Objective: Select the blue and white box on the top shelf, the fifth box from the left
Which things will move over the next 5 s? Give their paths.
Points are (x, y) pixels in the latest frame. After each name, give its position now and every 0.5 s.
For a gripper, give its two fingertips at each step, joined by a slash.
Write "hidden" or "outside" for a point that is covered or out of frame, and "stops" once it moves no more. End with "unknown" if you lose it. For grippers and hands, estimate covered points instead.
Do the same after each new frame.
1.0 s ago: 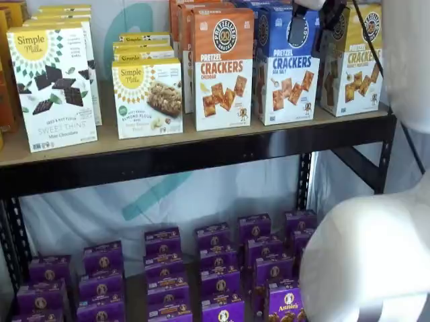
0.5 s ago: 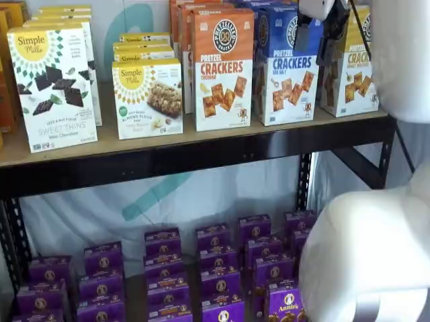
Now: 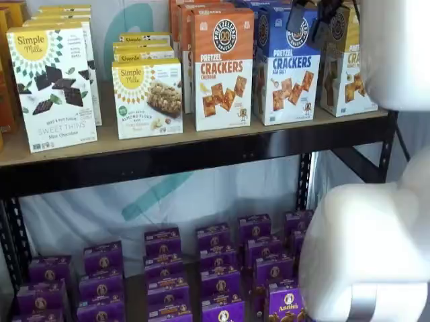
black two-finger gripper: (293, 31)/(314, 45) (290, 17)/(301, 26) (286, 10)/(293, 17) (283, 10)/(289, 17) (283, 13)/(289, 21) (285, 18)/(292, 26) (287, 23)/(295, 32) (289, 27)/(297, 36) (291, 29)/(298, 38) stops

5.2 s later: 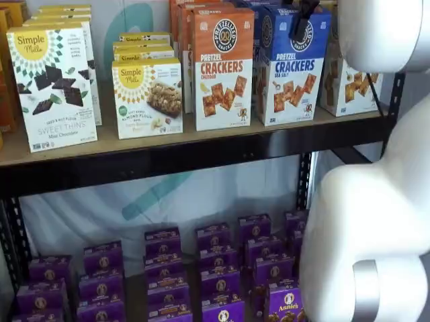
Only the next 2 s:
blue and white pretzel crackers box: (292, 66) (295, 64) (297, 62) (308, 68) (320, 82)
black two-finger gripper: (291, 32)/(298, 40) (293, 30)/(300, 38) (294, 28)/(302, 36) (306, 31)/(314, 39) (318, 41)/(326, 50)

